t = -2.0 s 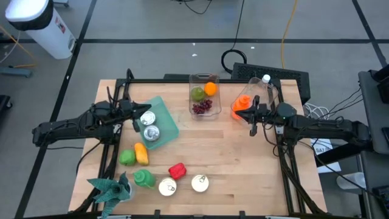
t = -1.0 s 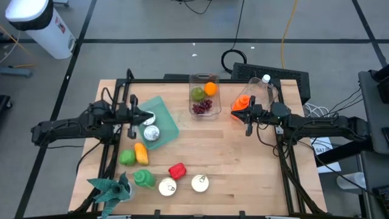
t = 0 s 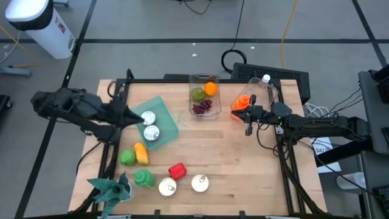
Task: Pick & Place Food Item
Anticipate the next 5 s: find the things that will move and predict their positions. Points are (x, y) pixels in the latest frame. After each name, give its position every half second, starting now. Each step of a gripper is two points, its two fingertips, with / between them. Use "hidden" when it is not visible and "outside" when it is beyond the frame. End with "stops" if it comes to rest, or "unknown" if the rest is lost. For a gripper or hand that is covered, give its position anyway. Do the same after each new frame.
green squeeze bottle: (145, 179) (145, 179) (145, 179) (145, 179) (145, 179) (145, 179) (146, 179) (146, 180) (150, 177) (154, 173) (173, 148)
robot's left gripper: (145, 120)/(145, 121) (139, 155)/(139, 157) (140, 175)/(140, 181) (139, 173)/(139, 188) (139, 172)/(139, 183) (139, 174)/(139, 180) (140, 176)/(140, 181) (141, 175)/(141, 177) (142, 172)/(141, 173) (146, 163)/(146, 164) (161, 136)/(161, 138)
robot's right gripper: (232, 112)/(232, 111) (231, 112)/(231, 112) (231, 112)/(231, 112) (231, 112)/(231, 112) (231, 112)/(231, 112) (231, 112)/(231, 112) (231, 112)/(231, 112) (231, 113)/(231, 113) (231, 115)/(231, 115) (232, 120)/(232, 119) (236, 129)/(236, 129)

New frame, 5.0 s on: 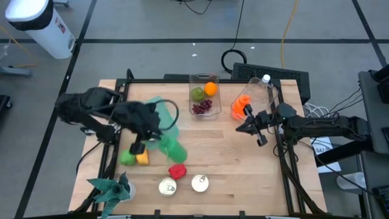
green squeeze bottle: (173, 148) (196, 123) (226, 106) (231, 102) (218, 109) (216, 111) (217, 113) (219, 112) (220, 110) (239, 113) (256, 113)
robot's left gripper: (161, 136)/(161, 138) (188, 113)/(188, 114) (215, 97)/(215, 98) (220, 87)/(220, 88) (210, 99)/(210, 100) (210, 103)/(210, 104) (211, 107)/(211, 108) (212, 108)/(212, 109) (207, 104)/(206, 111) (191, 108)/(189, 114) (168, 103)/(168, 103)
robot's right gripper: (236, 129)/(236, 129) (244, 136)/(244, 136) (256, 146)/(256, 146) (257, 149)/(257, 149) (243, 121)/(243, 115) (216, 121)/(218, 104) (209, 114)/(213, 99) (208, 113)/(209, 104) (213, 110)/(214, 101) (239, 113)/(241, 104) (253, 113)/(256, 104)

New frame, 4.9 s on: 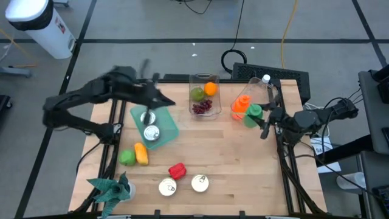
clear plastic bin: (254, 101) (254, 101) (254, 101) (253, 101) (253, 103) (253, 106) stops
robot's left gripper: (175, 104)/(175, 104) (165, 107)/(164, 108) (165, 106)/(165, 107) (165, 106)/(165, 107) (166, 106)/(166, 107) (170, 108)/(170, 109) (169, 108)/(169, 109) (169, 108)/(169, 109) (169, 109)/(169, 110) (170, 109)/(170, 110) (171, 115)/(171, 115)
robot's right gripper: (248, 114)/(252, 106) (255, 108)/(259, 101) (252, 109)/(258, 103) (252, 110)/(258, 105) (249, 116)/(253, 108) (248, 117)/(251, 110) (244, 116)/(247, 109) (243, 115)/(247, 107) (245, 110)/(251, 100) (234, 110)/(237, 96) (209, 126)/(208, 118)

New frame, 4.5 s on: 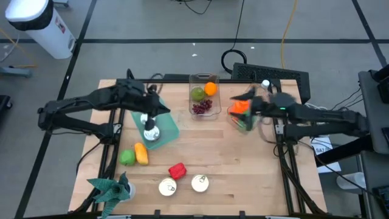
robot's left gripper: (170, 110)/(170, 111) (170, 116)/(170, 116) (169, 118)/(169, 118) (169, 120)/(169, 120) (169, 117)/(169, 117) (169, 116)/(169, 117) (169, 115)/(169, 116) (169, 131)/(169, 131) (170, 156)/(170, 156) (168, 182)/(168, 182) (172, 180)/(172, 180)
robot's right gripper: (231, 111)/(233, 98) (209, 127)/(208, 119) (205, 129)/(205, 128) (199, 133)/(199, 133) (199, 134)/(199, 133) (199, 138)/(199, 137) (199, 142)/(199, 142) (196, 140)/(196, 140) (211, 126)/(211, 126) stops

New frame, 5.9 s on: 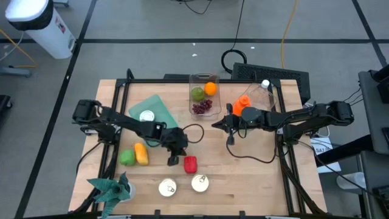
red bell pepper: (190, 164) (190, 165) (201, 145) (203, 138) (202, 137) (202, 137) (202, 137) (202, 137) (203, 138) (204, 139) (206, 139)
robot's left gripper: (186, 156)/(186, 156) (187, 171)/(187, 171) (195, 159)/(194, 159) (195, 149)/(195, 149) (177, 124)/(177, 124) (173, 122)/(173, 123) stops
robot's right gripper: (212, 125)/(212, 125) (212, 125)/(212, 125) (212, 125)/(212, 125) (213, 126)/(213, 126) (213, 133)/(213, 133) (207, 134)/(206, 128) (202, 145)/(199, 130) (203, 146)/(199, 130) (205, 144)/(201, 129) (202, 146)/(197, 132) (203, 147)/(200, 133)

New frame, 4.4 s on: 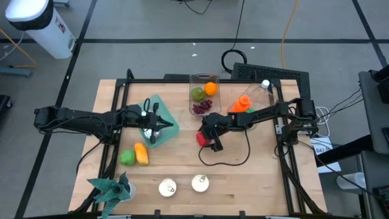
red bell pepper: (204, 139) (206, 139) (202, 133) (207, 102) (209, 101) (210, 108) stops
robot's left gripper: (173, 125)/(173, 125) (173, 125)/(173, 125) (173, 125)/(173, 125) (174, 125)/(174, 125) (174, 125)/(174, 125) (174, 125)/(174, 125) (174, 126)/(174, 126) (174, 125)/(174, 125) (174, 117)/(174, 117) (173, 115)/(173, 115) (173, 114)/(173, 114)
robot's right gripper: (204, 147)/(199, 132) (203, 147)/(199, 133) (199, 143)/(196, 130) (204, 102)/(208, 89) (202, 105)/(207, 92) (201, 102)/(206, 88) (223, 106)/(222, 99) (219, 133)/(219, 133) (206, 159)/(206, 159) (202, 176)/(202, 176) (198, 175)/(198, 175)

